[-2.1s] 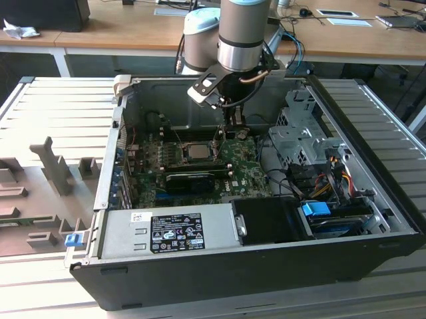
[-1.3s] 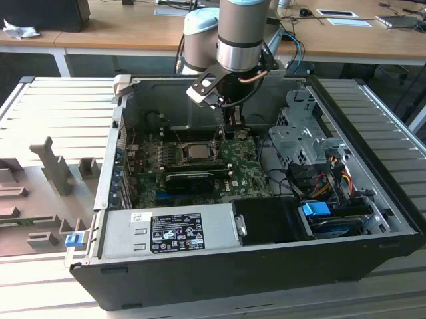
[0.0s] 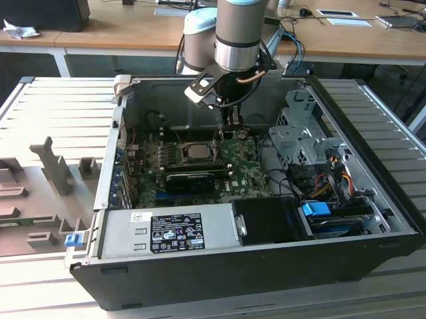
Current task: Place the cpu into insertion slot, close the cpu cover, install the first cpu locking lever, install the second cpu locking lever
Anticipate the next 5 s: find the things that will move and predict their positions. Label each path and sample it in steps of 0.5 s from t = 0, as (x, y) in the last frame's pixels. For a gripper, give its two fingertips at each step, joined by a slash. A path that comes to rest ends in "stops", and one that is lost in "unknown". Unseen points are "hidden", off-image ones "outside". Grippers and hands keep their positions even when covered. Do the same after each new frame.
metal CPU socket cover: (218, 141) (218, 141) (217, 141) (217, 141) (216, 141) (216, 141) (214, 141) (200, 149) stops

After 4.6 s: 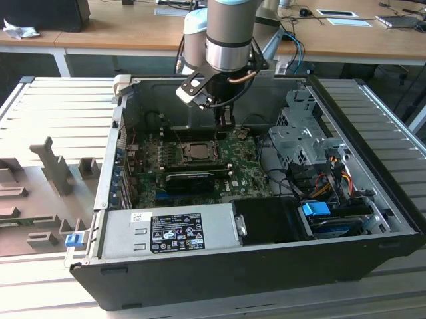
gripper: (221, 143)/(221, 142) (220, 143)/(220, 142) (219, 143)/(219, 143) (219, 143)/(219, 143) (216, 143)/(216, 143) (212, 144)/(212, 144) (207, 145)/(207, 145) (203, 146)/(203, 145) stops

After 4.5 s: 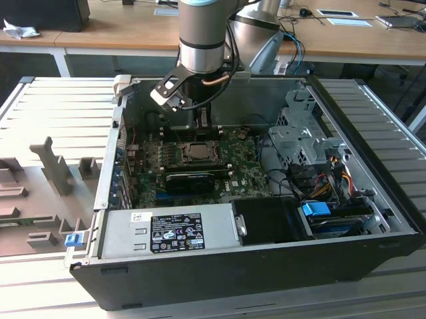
gripper: (201, 145)/(201, 145) (201, 144)/(201, 144) (201, 144)/(201, 144) (201, 143)/(201, 143) (201, 142)/(201, 142) (201, 141)/(201, 141) (202, 139)/(202, 139) (202, 139)/(201, 139) (202, 137)/(202, 137) (202, 132)/(202, 132) (202, 131)/(202, 131)

